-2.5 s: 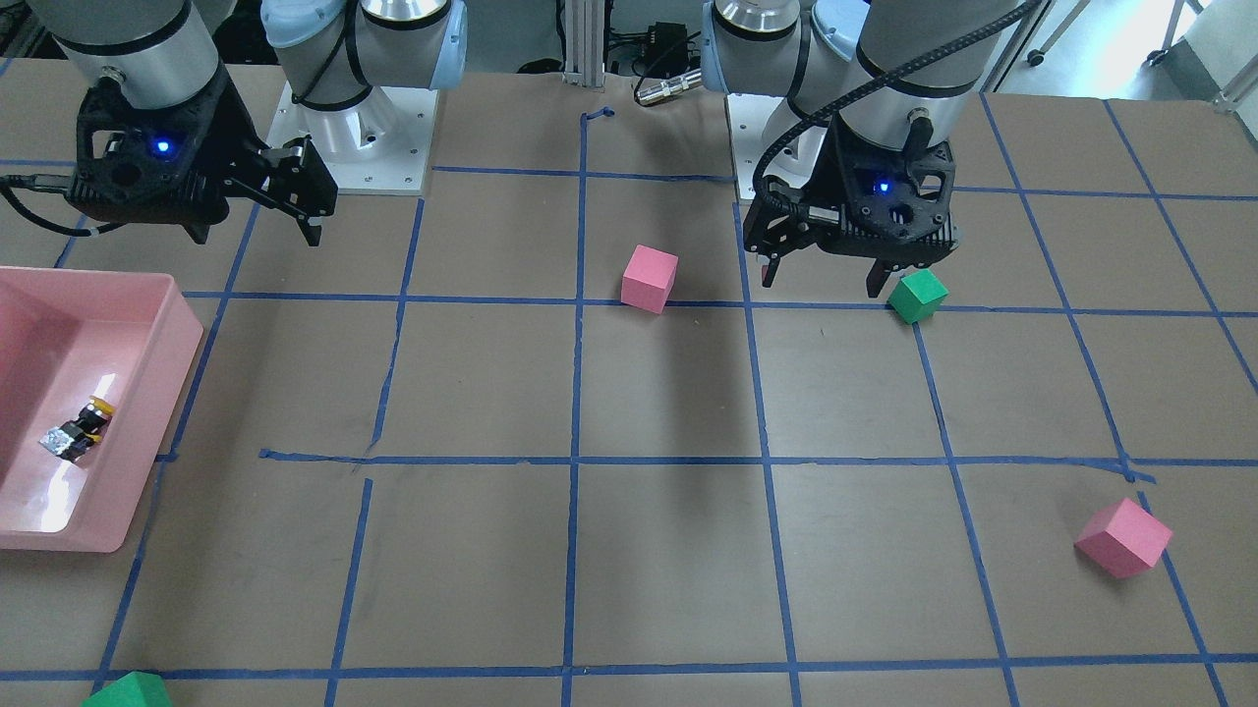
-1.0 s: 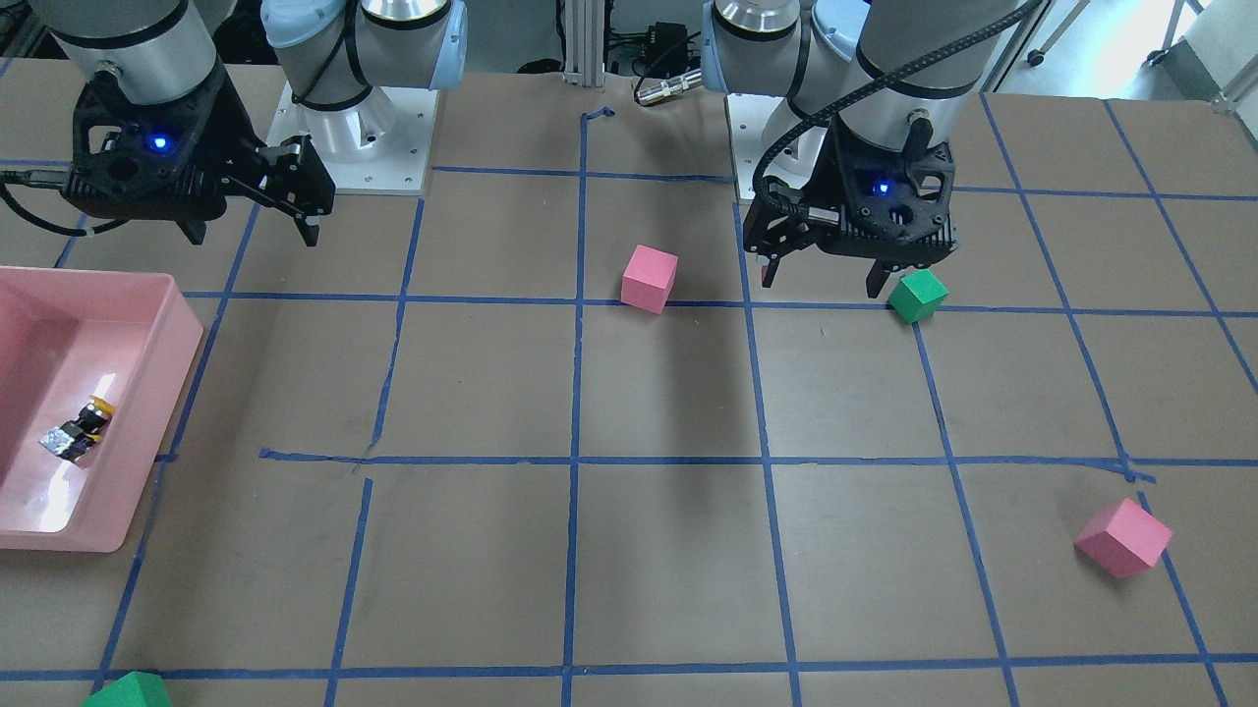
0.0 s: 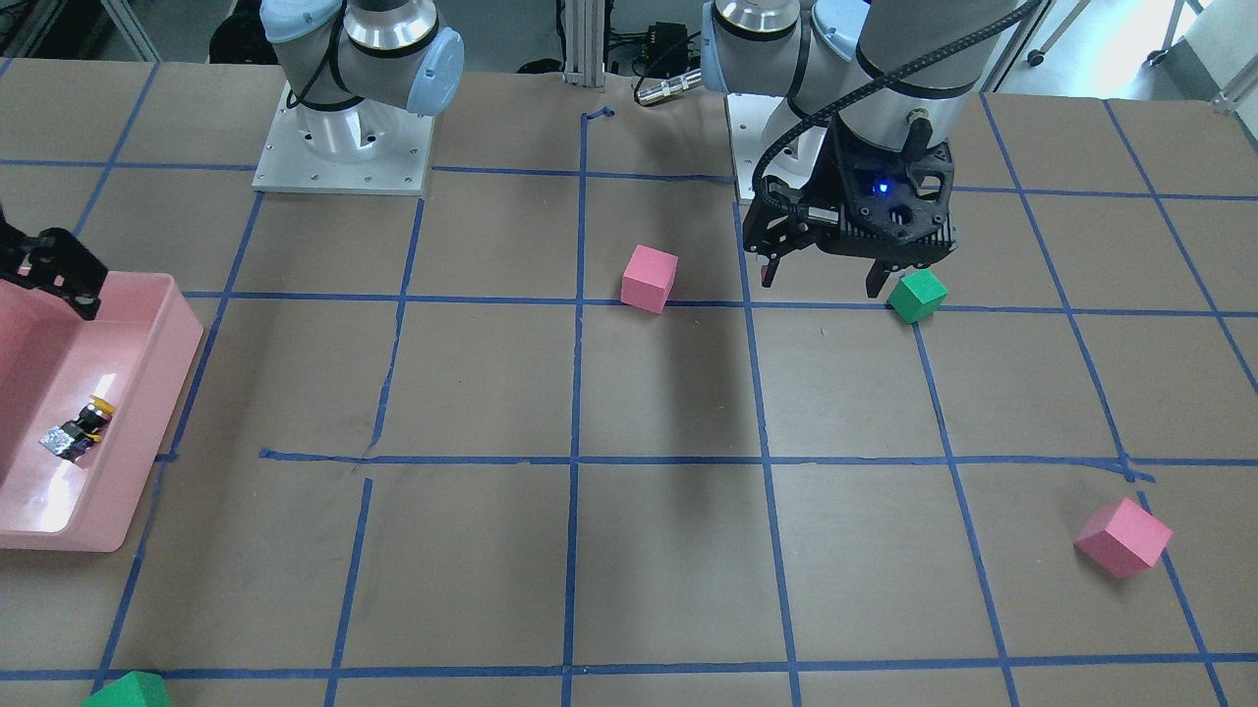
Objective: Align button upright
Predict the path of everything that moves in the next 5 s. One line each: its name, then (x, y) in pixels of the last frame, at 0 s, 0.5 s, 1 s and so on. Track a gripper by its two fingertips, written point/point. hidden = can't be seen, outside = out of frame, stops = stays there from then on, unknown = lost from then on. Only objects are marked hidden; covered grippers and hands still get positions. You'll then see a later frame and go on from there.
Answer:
yellow-capped push button: (77, 430) (77, 430) (77, 430) (77, 430) (77, 430) (77, 430) (60, 427) (36, 418) (69, 423) (234, 469) (399, 515)
robot's right gripper: (98, 315)/outside (35, 373)/outside (70, 400)/outside (107, 418)/(41, 396) (126, 421)/(63, 399) (133, 423)/(74, 403) (118, 418)/(96, 410) (77, 400)/(53, 392) (33, 387)/(4, 379) (169, 421)/(136, 418) (412, 489)/(381, 489)

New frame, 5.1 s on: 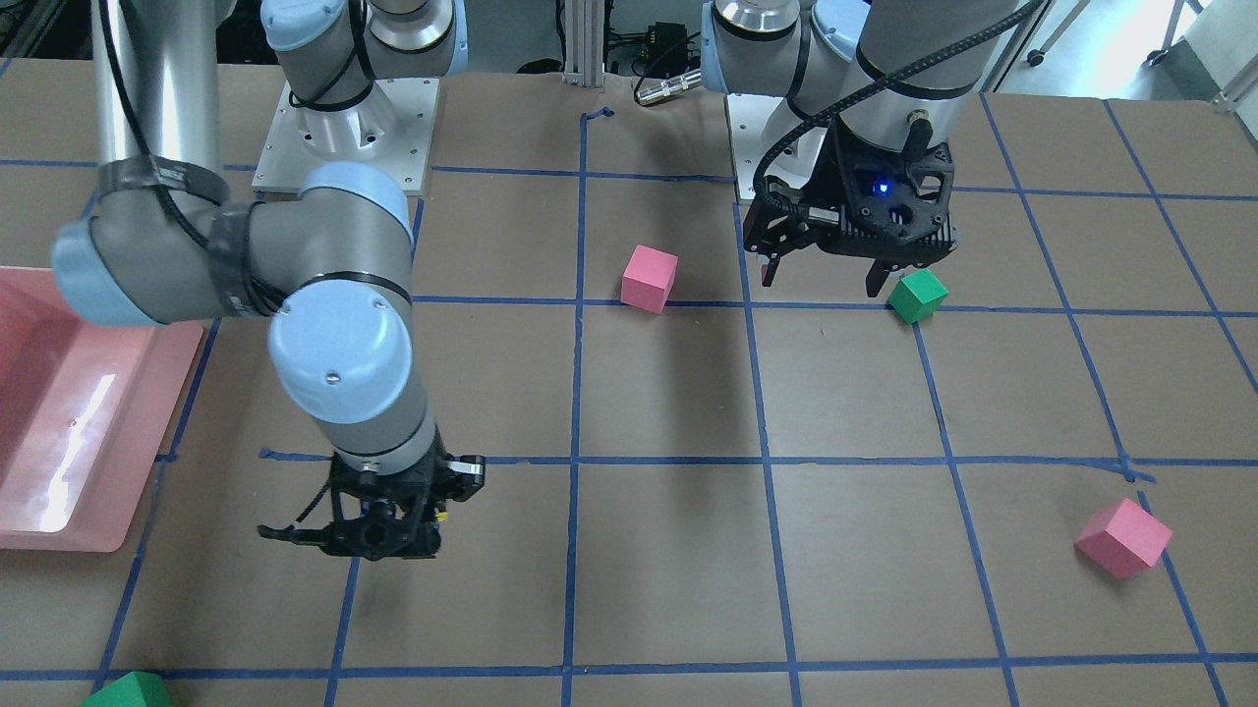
yellow-capped push button: (425, 522) (491, 524) (558, 526) (590, 526) stops
robot's left gripper: (865, 289)/(770, 281) (864, 289)/(769, 281) (862, 290)/(768, 282) (862, 290)/(767, 282) (861, 289)/(767, 282) (854, 292)/(762, 288) (834, 309)/(748, 309) (783, 339)/(703, 341) (753, 369)/(676, 373) (714, 407)/(639, 409) (675, 437)/(603, 438)
robot's right gripper: (443, 497)/(413, 497) (585, 514)/(558, 515) (612, 511)/(586, 511) (609, 507)/(583, 509) (622, 504)/(569, 508) (613, 478)/(533, 486) (467, 405)/(373, 414) (326, 304)/(216, 314) (313, 285)/(200, 295) stops

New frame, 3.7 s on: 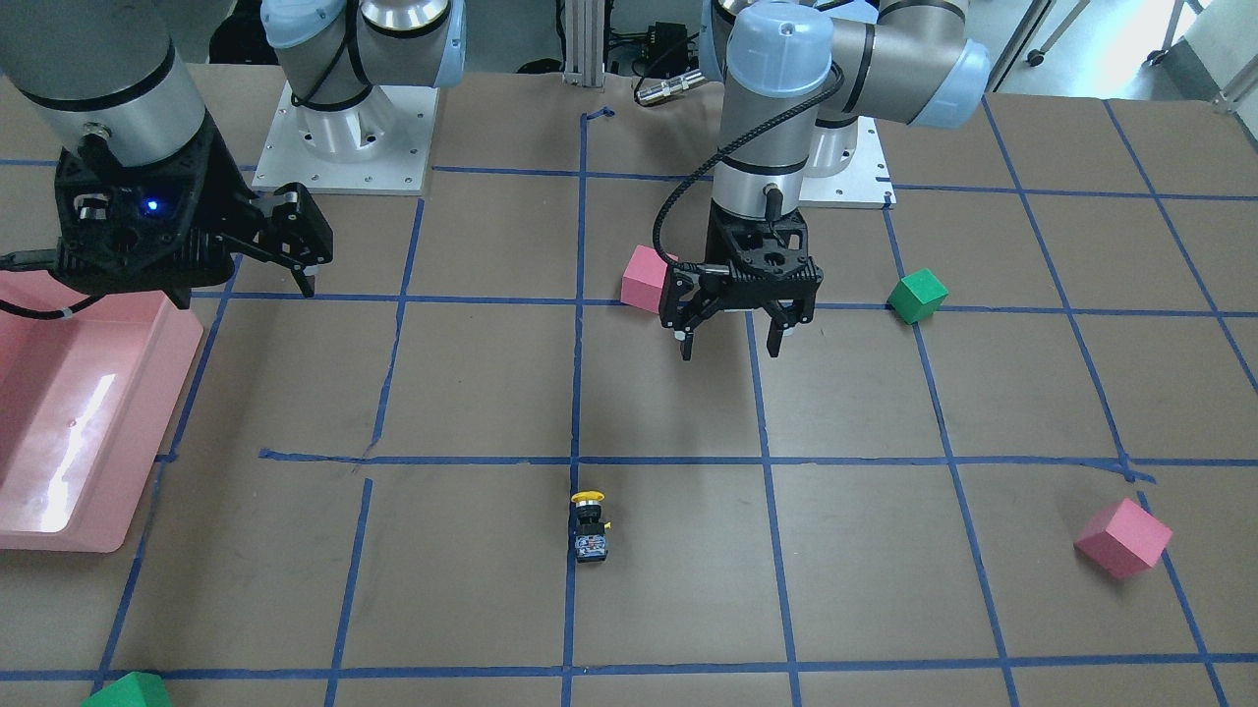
yellow-capped push button: (590, 526) (590, 526) (590, 526) (590, 526) (590, 526) (590, 526) (590, 526) (590, 526) (600, 521) (616, 512) (629, 500)
robot's left gripper: (769, 351)/(690, 354) (741, 384)/(665, 388) (696, 420)/(623, 422) (662, 451)/(590, 453) (637, 483)/(566, 485) (628, 498)/(560, 499) (621, 500)/(559, 501) (606, 506)/(573, 506) (603, 503)/(570, 504) (620, 505)/(584, 509) (637, 470)/(604, 481)

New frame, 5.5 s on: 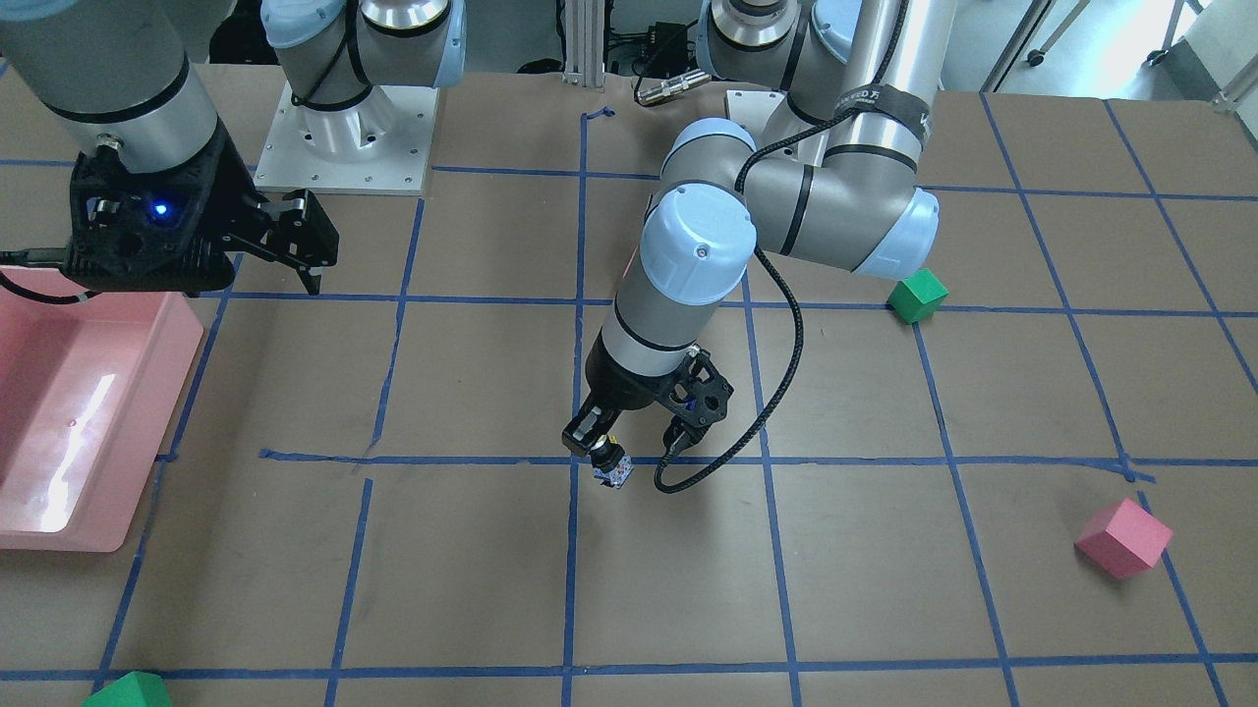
yellow-capped push button: (609, 460) (596, 454) (583, 448) stops
robot's left gripper: (602, 426)/(582, 450) (570, 419)/(556, 445) (575, 420)/(563, 447) (565, 420)/(553, 447) (571, 424)/(558, 451) (589, 410)/(561, 470) (624, 408)/(589, 463) (711, 392)/(649, 420) (804, 371)/(718, 373) (855, 297)/(755, 296) (862, 264)/(762, 263)
robot's right gripper: (319, 288)/(212, 290) (308, 284)/(198, 284) (329, 276)/(220, 277) (339, 276)/(234, 277) stops

